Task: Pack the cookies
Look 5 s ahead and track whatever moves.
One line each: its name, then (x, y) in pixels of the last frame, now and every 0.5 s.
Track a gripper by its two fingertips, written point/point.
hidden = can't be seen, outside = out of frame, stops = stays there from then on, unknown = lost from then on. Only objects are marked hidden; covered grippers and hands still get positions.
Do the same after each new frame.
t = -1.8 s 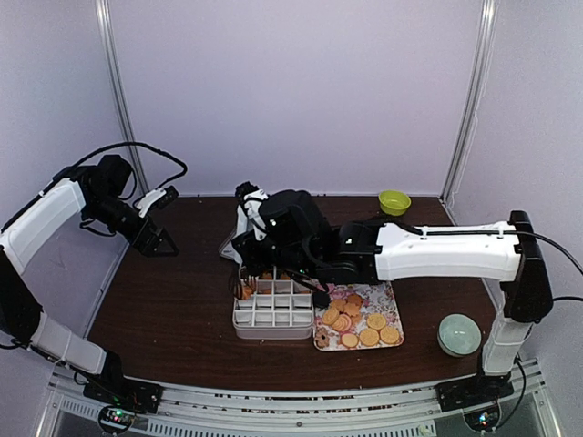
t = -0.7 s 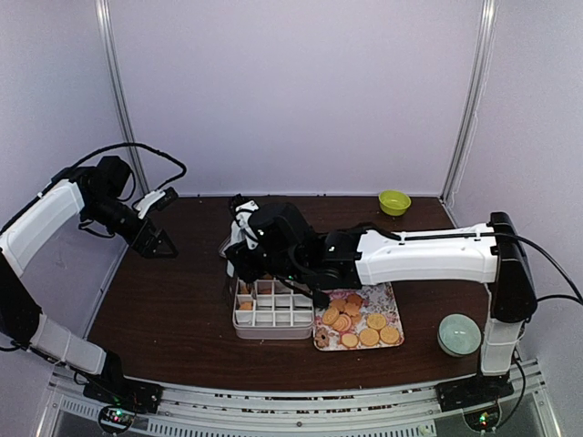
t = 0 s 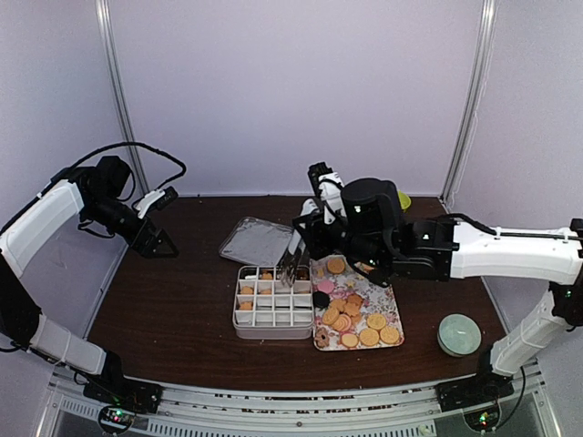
white-handled metal tongs: (300, 240) (371, 260) (367, 268) (366, 270) (367, 271) (345, 249) (291, 253) (262, 265) (264, 267) (291, 283) (318, 300)
small golden cookie: (352, 310) (352, 310) (352, 310) (352, 310) (354, 309) (331, 289) (287, 293) (265, 305) stops
robot's left gripper: (163, 241)/(177, 254) (164, 242)/(178, 254) (165, 242)/(179, 255) (165, 242)/(179, 255) (165, 242)/(179, 255) (165, 242)/(178, 255) (163, 243)/(178, 256) (163, 243)/(177, 256) (162, 245)/(177, 258) (163, 245)/(177, 258) (172, 251)/(182, 264)
robot's right gripper: (296, 220)/(307, 217) (366, 245)/(376, 242) (364, 253)/(376, 250) (358, 256)/(374, 251) (362, 254)/(374, 251) (357, 231)/(369, 227) (266, 239)/(279, 233) (249, 243)/(261, 236) (247, 244)/(266, 234) (281, 221)/(289, 218) (306, 225)/(324, 220)

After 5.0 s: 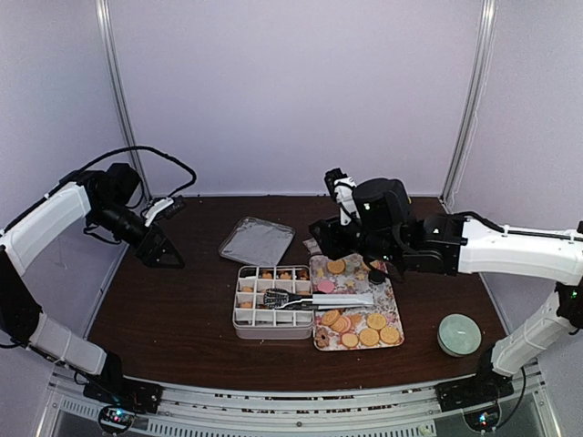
white-handled metal tongs: (318, 300) (318, 300) (318, 300) (318, 300) (318, 300) (318, 300) (318, 300) (318, 299) (316, 302) (314, 305) (311, 309)
robot's left gripper: (175, 251)/(184, 266) (220, 272)/(225, 285) (231, 285)/(237, 297) (234, 290)/(239, 302) (234, 290)/(239, 302) (234, 290)/(239, 302) (234, 289)/(239, 302) (226, 263)/(225, 286) (255, 270)/(247, 289) (264, 268)/(254, 287) (278, 279)/(264, 296)
robot's right gripper: (310, 228)/(328, 222) (360, 253)/(388, 247) (361, 307)/(384, 300) (351, 306)/(370, 289) (355, 321)/(360, 297) (355, 303)/(354, 290) (358, 289)/(357, 283) (360, 273)/(397, 243) (359, 283)/(388, 286) (338, 286)/(364, 292) (314, 272)/(333, 279)

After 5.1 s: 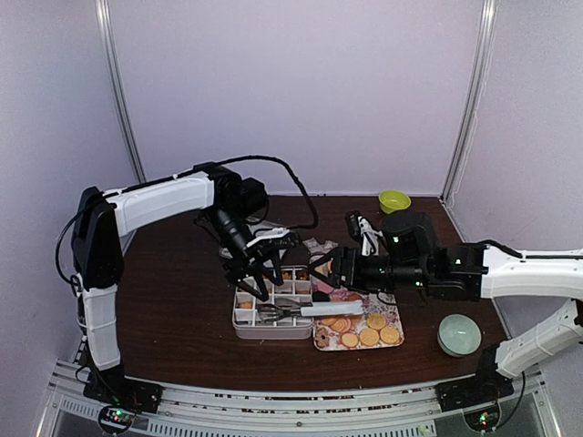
white-handled metal tongs: (311, 310) (311, 310) (311, 310) (309, 311) (307, 311) (304, 301) (297, 263) (292, 237) stops
robot's left gripper: (281, 286)/(266, 301) (298, 300)/(289, 311) (317, 306)/(310, 315) (317, 313)/(315, 315) (311, 318)/(310, 318) (305, 305)/(305, 305) (308, 271)/(308, 272) (297, 228)/(297, 228) stops
robot's right gripper: (309, 268)/(328, 275) (375, 241)/(393, 251) (399, 276)/(418, 283) (397, 278)/(416, 284) (390, 282)/(410, 287) (374, 288)/(395, 291) (360, 277)/(380, 278) (319, 240)/(333, 233) (298, 226)/(305, 222) (310, 238)/(320, 231) (295, 224)/(302, 219)

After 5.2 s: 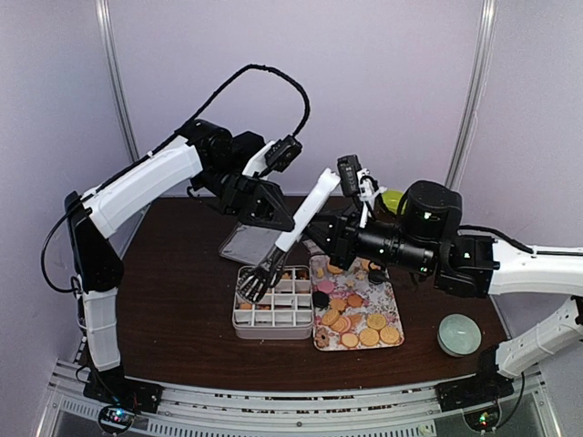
white-handled metal tongs: (288, 236) (310, 215) (302, 221) (299, 209) (289, 201) (295, 211) (296, 213) (297, 212) (296, 197) (292, 186) (286, 178)
robot's left gripper: (294, 229)/(294, 229) (288, 258)/(274, 259) (277, 265)/(276, 265) (270, 252)/(270, 252) (264, 236)/(264, 236) (271, 255)/(271, 255) (271, 257)/(270, 258) (271, 255)/(270, 256) (271, 244)/(270, 244) (270, 233)/(269, 233) (260, 220)/(260, 220)
robot's right gripper: (296, 221)/(297, 220) (319, 203)/(321, 203) (313, 211)/(314, 210) (314, 211)/(315, 210) (314, 225)/(332, 211) (315, 216)/(335, 204) (294, 211)/(304, 205) (301, 210)/(307, 206) (300, 224)/(309, 219) (276, 226)/(282, 224) (283, 211)/(285, 210)

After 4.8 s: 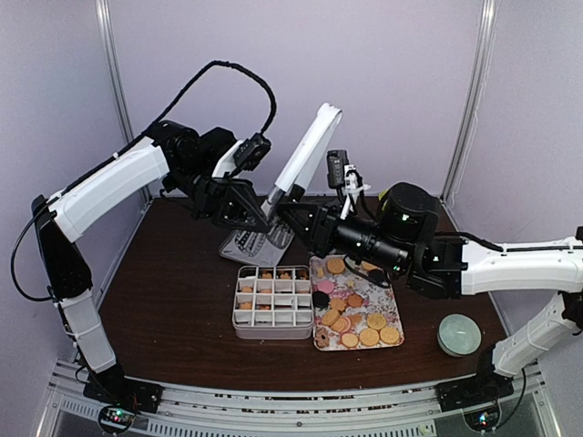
white-handled metal tongs: (290, 179) (281, 176) (272, 172) (274, 176) (279, 186) (276, 195) (274, 209) (282, 225) (287, 227) (303, 229) (337, 238)
robot's left gripper: (267, 229)/(267, 229) (240, 198)/(240, 198) (250, 211)/(250, 211) (251, 215)/(251, 215) (248, 223)/(248, 224) (243, 218)/(243, 218) (249, 259)/(249, 259) (250, 265)/(249, 265) (258, 264)/(258, 264) (266, 257)/(262, 262) (245, 238)/(243, 259)
robot's right gripper: (280, 206)/(284, 205) (299, 235)/(301, 233) (258, 214)/(275, 208) (259, 199)/(260, 198) (277, 223)/(277, 223) (263, 229)/(279, 220) (288, 206)/(301, 196) (284, 218)/(292, 210) (293, 214)/(304, 211) (296, 220)/(306, 217) (333, 231)/(347, 225)

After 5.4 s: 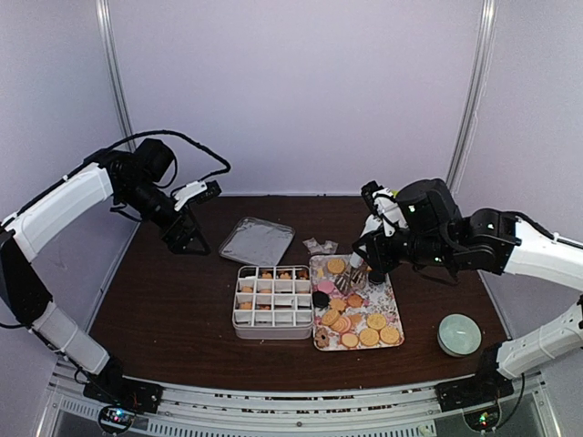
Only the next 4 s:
white-handled metal tongs: (363, 246) (365, 253) (363, 258) (365, 261) (369, 262) stops
robot's left gripper: (200, 230)/(209, 252) (181, 230)/(195, 248) (178, 228)/(194, 246) (185, 245)/(198, 262) (226, 273)/(232, 288) (235, 275)/(240, 290) (232, 264)/(237, 280) (237, 271)/(243, 290) (238, 267)/(244, 288)
robot's right gripper: (354, 246)/(368, 240) (348, 250)/(361, 245) (351, 262)/(364, 257) (355, 264)/(370, 257) stops

